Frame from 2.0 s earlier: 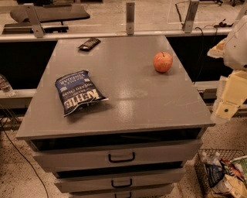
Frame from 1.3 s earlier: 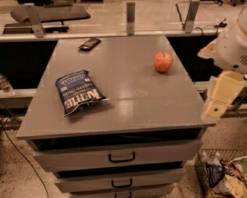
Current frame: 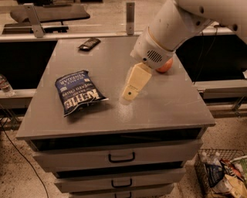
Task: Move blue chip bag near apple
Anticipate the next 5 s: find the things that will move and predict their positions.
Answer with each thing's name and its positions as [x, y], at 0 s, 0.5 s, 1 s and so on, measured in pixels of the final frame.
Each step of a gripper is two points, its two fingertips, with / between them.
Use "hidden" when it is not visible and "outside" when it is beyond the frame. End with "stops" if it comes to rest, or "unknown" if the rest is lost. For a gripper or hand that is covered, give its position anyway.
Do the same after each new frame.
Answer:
blue chip bag: [78, 92] [78, 92] [78, 92] [78, 92] [78, 90] [81, 85] [91, 73] [95, 61] [108, 57] [125, 55] [141, 58]
robot gripper: [124, 103]/[123, 92] [103, 107]/[103, 94] [83, 111]/[84, 95] [77, 111]/[79, 94] [76, 107]/[78, 92] [78, 96]/[81, 88] [87, 79]/[88, 75] [91, 67]/[92, 63] [104, 62]/[105, 58] [121, 60]/[122, 56] [136, 62]/[137, 59]

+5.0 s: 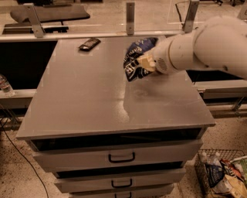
blue chip bag: [141, 58] [159, 58] [181, 54] [192, 61] [193, 68] [191, 69] [188, 70] [184, 68] [178, 67] stops
red apple: [163, 62] [163, 62] [163, 62] [163, 62] [163, 62] [163, 62] [163, 62] [160, 61] [156, 58] stops
robot gripper: [136, 62]/[137, 59] [153, 62]/[154, 59] [173, 59]/[174, 56] [184, 66]/[185, 62] [185, 72]/[186, 68] [183, 73]/[184, 69] [179, 73]/[181, 70] [171, 74]/[175, 69] [158, 76]/[167, 65] [154, 74]/[164, 62] [160, 65]/[170, 55]

